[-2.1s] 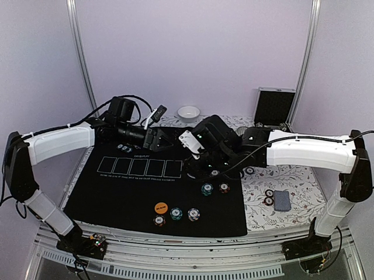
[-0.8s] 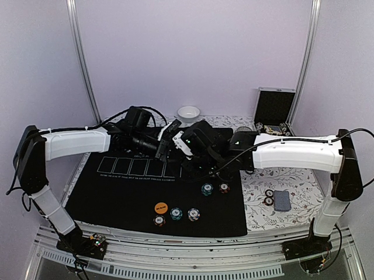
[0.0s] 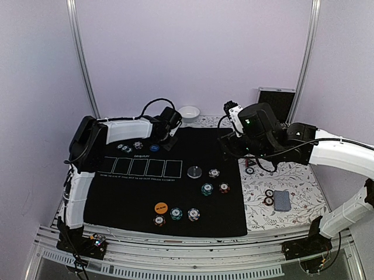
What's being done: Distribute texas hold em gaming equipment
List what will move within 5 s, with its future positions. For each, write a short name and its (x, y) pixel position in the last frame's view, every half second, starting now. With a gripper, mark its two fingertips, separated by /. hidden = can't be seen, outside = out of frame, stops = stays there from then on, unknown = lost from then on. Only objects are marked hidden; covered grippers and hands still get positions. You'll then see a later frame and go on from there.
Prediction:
robot's left gripper: (165, 141)/(166, 142) (165, 144)/(165, 145) (165, 144)/(169, 149) (170, 135)/(179, 144) (155, 117)/(172, 124) (145, 130)/(160, 129) (142, 123)/(156, 121) (140, 122)/(153, 119) (137, 119)/(149, 115) stops
robot's right gripper: (217, 142)/(242, 131) (217, 145)/(242, 133) (217, 147)/(242, 134) (238, 143)/(262, 139) (265, 176)/(288, 178) (272, 192)/(293, 199) (273, 198)/(294, 205) (275, 198)/(294, 206) (276, 198)/(293, 207) (277, 200)/(289, 207) (277, 200)/(289, 206)

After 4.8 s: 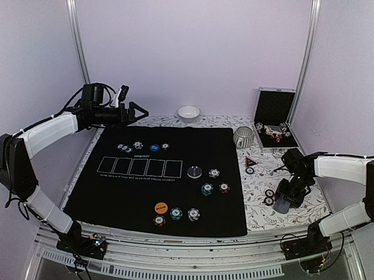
deck of blue-backed cards: (283, 203) (285, 191) (245, 178) (218, 175) (197, 187) (190, 185) (190, 184) (188, 183) (188, 184) (187, 174) (188, 160)
robot's left gripper: (136, 120)/(147, 114) (138, 119)/(148, 114) (165, 139)/(171, 136) (168, 156)/(171, 155) (177, 172)/(181, 170) (183, 181)/(185, 178) (185, 183)/(186, 182) (186, 181)/(187, 178) (186, 181)/(186, 181) (183, 173)/(183, 172) (185, 157)/(185, 157)
robot's right gripper: (276, 200)/(288, 206) (277, 187)/(289, 193) (237, 171)/(249, 171) (209, 178)/(220, 173) (190, 193)/(198, 184) (184, 189)/(192, 179) (186, 189)/(193, 178) (183, 190)/(189, 179) (183, 191)/(189, 181) (184, 191)/(199, 171) (196, 158)/(206, 156)

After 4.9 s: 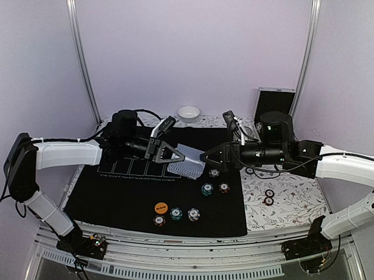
robot's left gripper: (184, 159)/(184, 158) (187, 154)/(186, 154) (187, 153)/(187, 153) (188, 156)/(188, 156) (188, 162)/(189, 161) (189, 165)/(189, 164) (189, 165)/(190, 165) (189, 165)/(190, 164) (189, 166)/(190, 164) (186, 168)/(189, 166) (183, 164)/(186, 162)
robot's right gripper: (201, 158)/(213, 154) (192, 163)/(197, 163) (192, 165)/(193, 165) (195, 156)/(212, 145) (184, 175)/(195, 151) (185, 182)/(192, 165) (186, 181)/(193, 165) (186, 180)/(193, 165) stops

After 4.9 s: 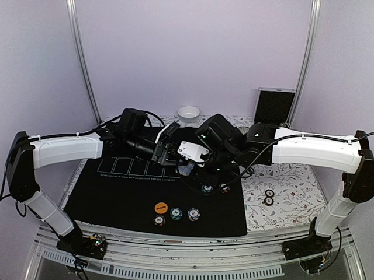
deck of blue-backed cards: (188, 162) (188, 162) (188, 162) (189, 162) (190, 162) (195, 163) (201, 162) (204, 162) stops
blue-backed playing card: hidden hidden hidden (186, 160) (183, 155) (167, 142) (148, 137) (142, 149) (141, 153) (140, 156) (140, 158)
robot's left gripper: (183, 164)/(187, 163) (178, 160)/(183, 159) (175, 158)/(179, 158) (179, 158)/(180, 157) (175, 151)/(175, 151) (165, 141)/(165, 141) (133, 133)/(134, 133) (133, 148)/(133, 148) (132, 155)/(132, 155) stops
robot's right gripper: (189, 179)/(194, 166) (189, 178)/(194, 166) (190, 178)/(195, 166) (190, 178)/(195, 166) (192, 178)/(197, 166) (195, 176)/(200, 164) (201, 173)/(206, 162) (204, 174)/(210, 163) stops

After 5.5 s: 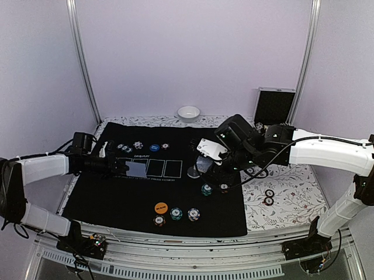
deck of blue-backed cards: (205, 163) (205, 164) (205, 165) (191, 170) (183, 171) (183, 170) (184, 170) (185, 170) (190, 169) (203, 161) (206, 159)
blue-backed playing card: (136, 170) (131, 199) stops
blue-backed playing card: hidden hidden hidden hidden hidden hidden hidden (177, 166) (174, 158) (178, 142) hidden
robot's left gripper: (128, 169)/(128, 169) (122, 199)/(122, 198) (110, 182)/(117, 175) (156, 155)/(165, 154) (173, 167)/(180, 171) (171, 164)/(181, 168) (168, 162)/(177, 166) (172, 164)/(173, 164) (166, 157)/(166, 157) (164, 138)/(164, 137) (196, 147)/(197, 147)
robot's right gripper: (206, 175)/(212, 165) (207, 177)/(212, 167) (206, 178)/(211, 168) (190, 185)/(194, 175) (182, 188)/(185, 177) (182, 186)/(186, 176) (183, 186)/(188, 176) (184, 187)/(188, 176) (188, 187)/(192, 176) (203, 177)/(208, 167) (205, 173)/(211, 163)

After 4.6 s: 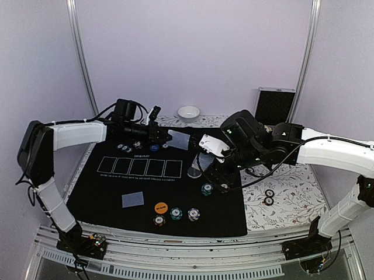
blue-backed playing card: hidden hidden hidden hidden hidden hidden hidden (198, 152) (191, 146) (161, 130) (124, 132)
robot's left gripper: (171, 139)/(171, 139) (198, 149)/(198, 149) (192, 151)/(201, 146) (175, 127)/(183, 126) (188, 153)/(191, 158) (193, 151)/(203, 155) (186, 147)/(198, 152) (189, 148)/(193, 151) (187, 144)/(187, 144) (158, 126)/(158, 126) (110, 128)/(110, 127)

